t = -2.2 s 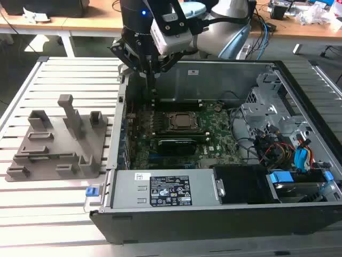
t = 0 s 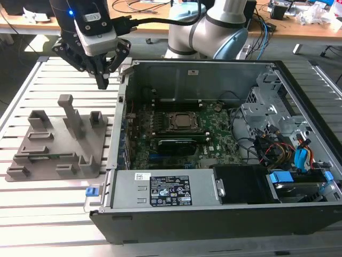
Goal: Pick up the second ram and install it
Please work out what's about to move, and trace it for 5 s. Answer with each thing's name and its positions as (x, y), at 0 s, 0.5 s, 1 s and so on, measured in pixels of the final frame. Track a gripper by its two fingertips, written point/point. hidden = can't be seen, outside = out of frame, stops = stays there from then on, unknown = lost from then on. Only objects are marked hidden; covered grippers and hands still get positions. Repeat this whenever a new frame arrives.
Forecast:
gripper: (105, 95)/(104, 95) (100, 96)/(99, 96) (97, 96)/(96, 96) (92, 97)/(92, 97) (88, 98)/(88, 98) (80, 99)/(80, 99) (72, 100)/(72, 100) (68, 100)/(68, 100) (63, 101)/(62, 101) (51, 102)/(51, 102) (41, 104)/(41, 104)

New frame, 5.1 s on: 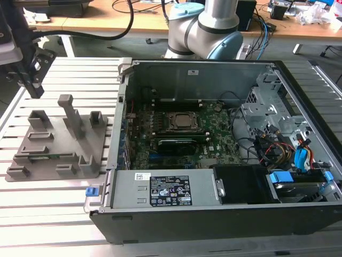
gripper: (41, 105)/(40, 105) (39, 105)/(39, 105) (34, 105)/(33, 105) (30, 106)/(30, 106) stops

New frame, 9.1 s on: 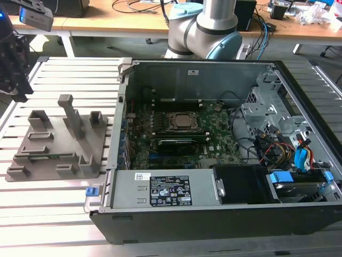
gripper: (30, 103)/(26, 109) (32, 106)/(28, 113) (34, 109)/(30, 116) (36, 112)/(32, 119) (37, 114)/(33, 121) (38, 116)/(34, 123) (40, 118)/(36, 125) (41, 120)/(37, 127) (42, 122)/(38, 129) (43, 124)/(39, 131) (44, 125)/(40, 132)

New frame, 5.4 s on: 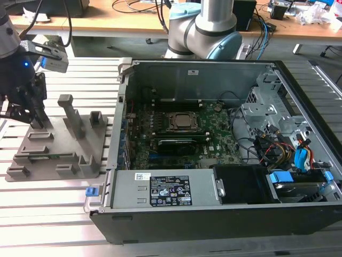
gripper: (45, 127)/(41, 134) (46, 128)/(42, 135) (46, 129)/(43, 136) (45, 136)/(42, 143) (46, 145)/(43, 153) (49, 153)/(46, 160) (51, 156)/(48, 163) (50, 158)/(47, 165) (50, 161)/(48, 164) stops

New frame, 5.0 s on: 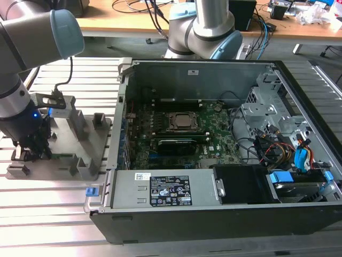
green RAM stick: (46, 157) (46, 156) (45, 155) (43, 153) (41, 150) (39, 148) (38, 146) (36, 143) (34, 140) (32, 137) (30, 134)
gripper: (50, 162)/(49, 163) (50, 162)/(49, 163) (49, 161)/(48, 162) (46, 158)/(46, 159) (45, 156)/(44, 157) (44, 154)/(43, 156) (43, 153)/(42, 154) (41, 150)/(40, 151) (38, 147)/(38, 148) (36, 143)/(35, 145) (34, 141)/(34, 143)

